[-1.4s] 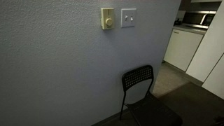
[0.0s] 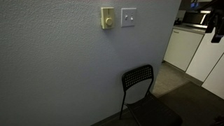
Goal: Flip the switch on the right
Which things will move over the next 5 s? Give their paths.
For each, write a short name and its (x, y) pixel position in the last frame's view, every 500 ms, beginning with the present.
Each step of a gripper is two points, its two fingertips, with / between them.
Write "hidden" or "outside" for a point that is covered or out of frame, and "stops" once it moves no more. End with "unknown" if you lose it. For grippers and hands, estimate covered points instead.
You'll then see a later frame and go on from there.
black robot gripper: (208, 33)/(214, 42) (198, 29)/(207, 39) (182, 25)/(192, 35) (155, 21)/(168, 29) (151, 22)/(163, 30) (144, 26)/(154, 36) (140, 24)/(149, 35) (137, 22)/(144, 34) (132, 21)/(139, 32) (130, 23)/(137, 34) (130, 23)/(137, 33)

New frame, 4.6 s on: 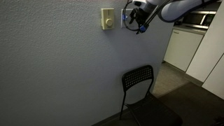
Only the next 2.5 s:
black robot gripper: (130, 24)/(137, 34) (130, 23)/(137, 33) (130, 20)/(138, 30) (130, 20)/(139, 30) (135, 16)/(144, 25) (139, 13)/(148, 22)

